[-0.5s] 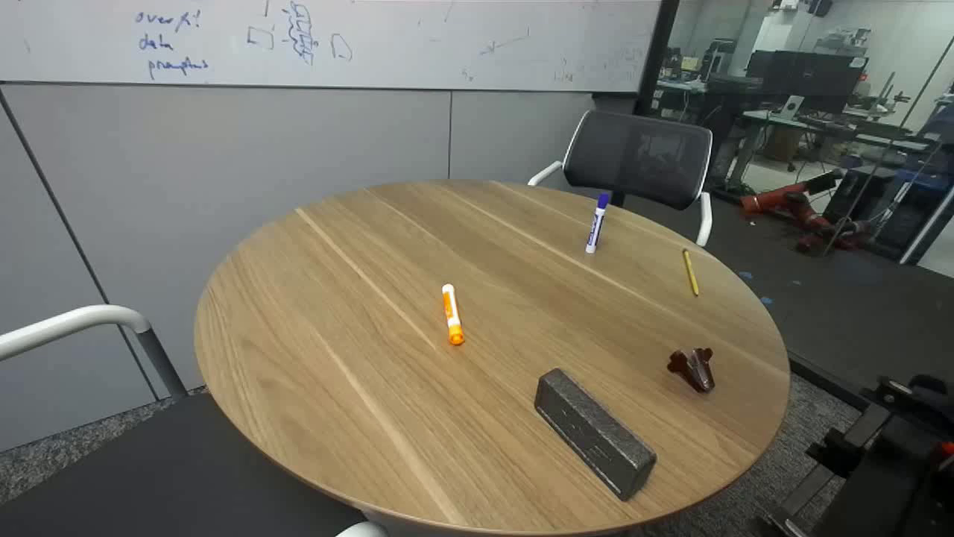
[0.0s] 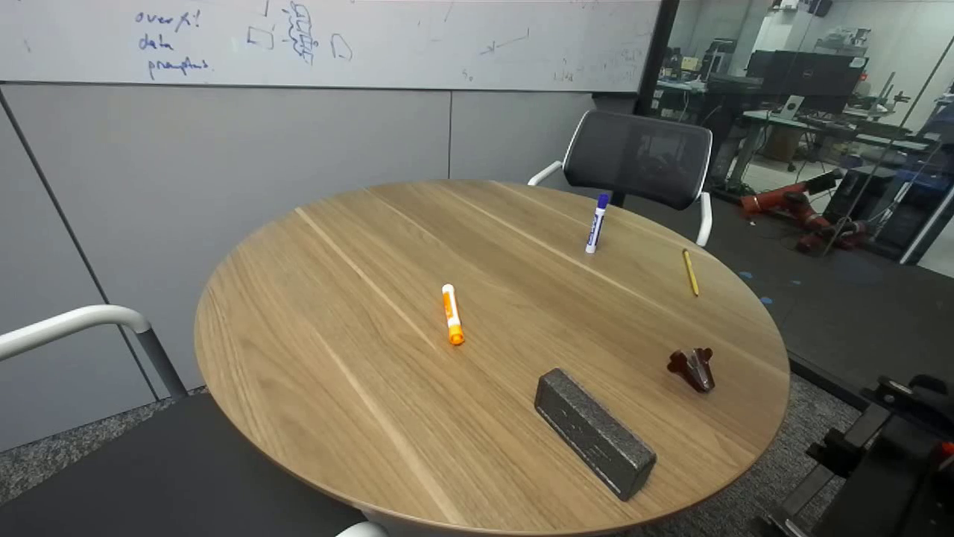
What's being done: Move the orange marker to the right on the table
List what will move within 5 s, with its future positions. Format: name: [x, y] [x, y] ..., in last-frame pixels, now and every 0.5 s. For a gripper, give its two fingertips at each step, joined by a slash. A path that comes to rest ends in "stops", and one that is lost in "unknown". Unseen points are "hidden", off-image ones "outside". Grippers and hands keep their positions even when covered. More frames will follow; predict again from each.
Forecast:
orange marker: [453, 315] [453, 315] [453, 315] [453, 315] [453, 315] [453, 315] [453, 315] [453, 315] [465, 307] [500, 257] [571, 270]
gripper: outside outside outside [686, 148]/[606, 159] [557, 206]/[482, 214] [511, 269]/[444, 278] [491, 291]/[428, 297] [486, 315]/[444, 319] [469, 315]/[456, 316] [505, 268]/[493, 269] [621, 275]/[610, 277]

